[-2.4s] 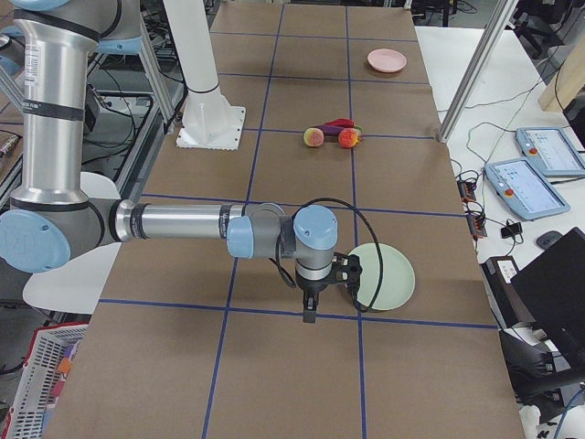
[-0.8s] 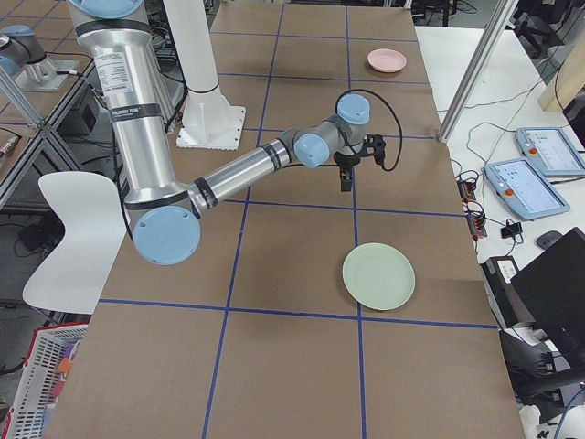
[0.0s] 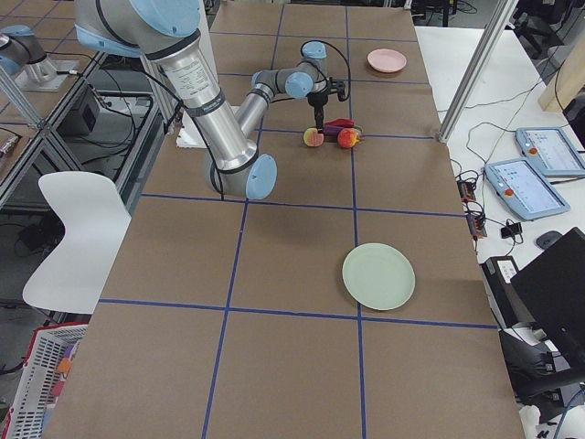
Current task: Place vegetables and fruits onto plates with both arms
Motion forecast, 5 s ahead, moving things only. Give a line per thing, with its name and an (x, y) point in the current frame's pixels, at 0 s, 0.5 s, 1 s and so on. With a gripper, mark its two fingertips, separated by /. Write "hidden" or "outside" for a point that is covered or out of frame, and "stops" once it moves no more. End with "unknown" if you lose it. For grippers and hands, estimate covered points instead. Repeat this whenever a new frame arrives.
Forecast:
yellow-pink peach: (314, 137) (314, 137) (314, 137) (317, 136) (328, 130) (353, 146) (374, 198) (387, 263) (383, 270) (377, 272) (371, 273)
robot's right gripper: (319, 120)/(321, 134) (314, 126)/(316, 138) (313, 130)/(316, 142) (314, 132)/(316, 141) (323, 122)/(324, 131) (352, 133)/(357, 144) (382, 189)/(392, 204) (387, 255)/(398, 273) (380, 259)/(394, 285) (388, 208)/(396, 233) (367, 151)/(368, 170)

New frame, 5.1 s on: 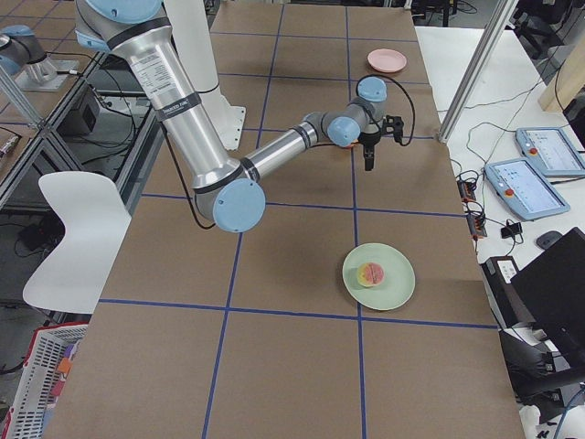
red pomegranate: hidden hidden (348, 138) (349, 138) (350, 139) (352, 140) (364, 171) (381, 223) (387, 251) (390, 262) (394, 262)
robot's right gripper: (364, 145)/(365, 164) (346, 118)/(345, 133) (345, 121)/(346, 134) (346, 128)/(348, 140) (346, 131)/(348, 143) (348, 130)/(350, 141) (359, 155)/(364, 168) (377, 213)/(386, 229) (383, 251)/(394, 270) (384, 248)/(396, 272) (393, 250)/(403, 277)

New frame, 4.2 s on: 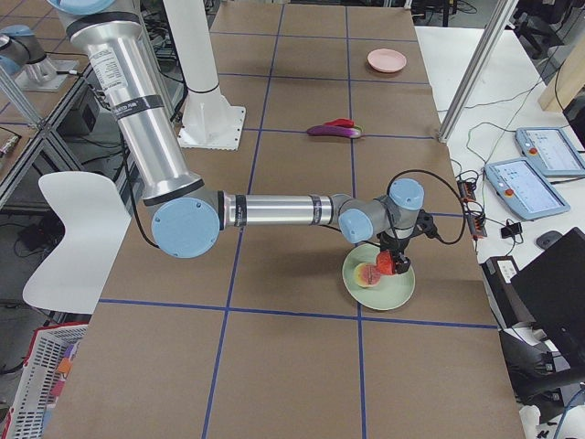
red pomegranate: (388, 262) (392, 262) (395, 262) (398, 264) (400, 266) stops
robot's left gripper: outside/(314, 4) outside/(314, 3) outside/(324, 1) outside/(336, 2) (348, 24)/(345, 30) (351, 66)/(352, 74) (348, 101)/(350, 112) (345, 111)/(348, 123) (344, 115)/(346, 126) (343, 117)/(345, 127) (342, 120)/(343, 127)
robot's right gripper: (384, 252)/(395, 272) (388, 246)/(399, 270) (387, 258)/(396, 288) (344, 265)/(349, 298) (333, 265)/(337, 299) stops

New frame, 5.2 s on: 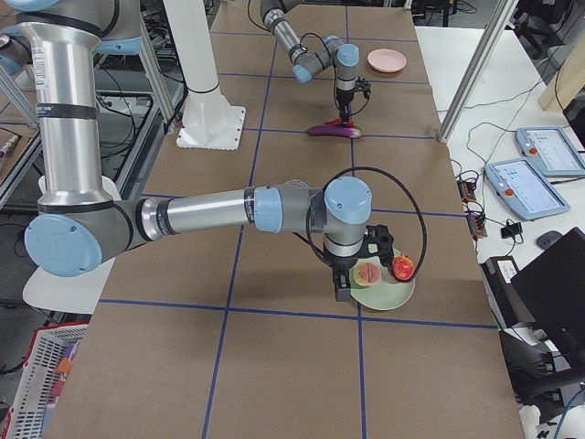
red chili pepper: (340, 123) (361, 103) (376, 84) (382, 70) (387, 56) stops
purple eggplant: (334, 132) (334, 132) (334, 132) (334, 132) (334, 132) (334, 132) (334, 132) (336, 130) (343, 123) (351, 116) (369, 93)
robot's left gripper: (342, 122)/(343, 126) (358, 109)/(359, 113) (386, 76)/(384, 80) (395, 53)/(392, 57) (393, 48)/(388, 56) (392, 53)/(389, 66) (364, 96)/(364, 107) (341, 118)/(343, 130) (334, 127)/(335, 136) (341, 125)/(342, 130) (372, 92)/(371, 97)

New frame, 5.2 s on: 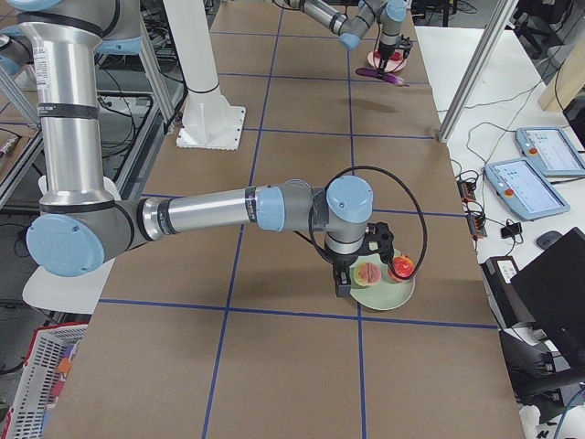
purple eggplant: (380, 76) (386, 61) (388, 56) stops
robot's left gripper: (380, 75)/(379, 80) (386, 56)/(384, 61) (388, 53)/(385, 61) (388, 40)/(385, 51) (372, 14)/(372, 19) (344, 1)/(343, 7) outside stops
robot's right gripper: (336, 259)/(340, 291) (336, 258)/(340, 291) (336, 257)/(340, 289) (336, 256)/(341, 289) (337, 256)/(341, 289) (336, 256)/(341, 289) (336, 255)/(341, 288) (334, 261)/(338, 293) (326, 269)/(330, 301) (323, 265)/(328, 297) (323, 263)/(328, 294)

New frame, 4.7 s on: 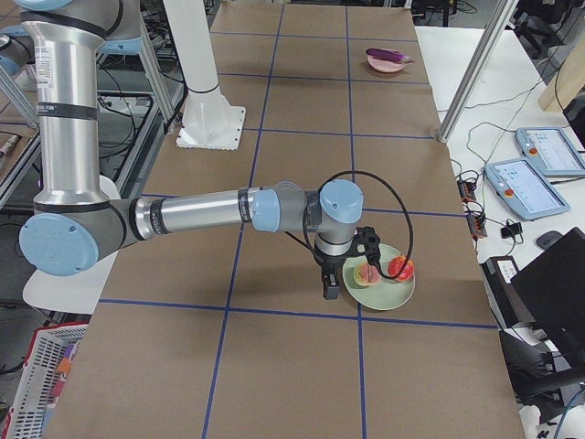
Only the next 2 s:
robot's right gripper: (323, 264)/(327, 295) (324, 262)/(329, 293) (326, 259)/(332, 289) (328, 254)/(334, 285) (329, 253)/(334, 283)

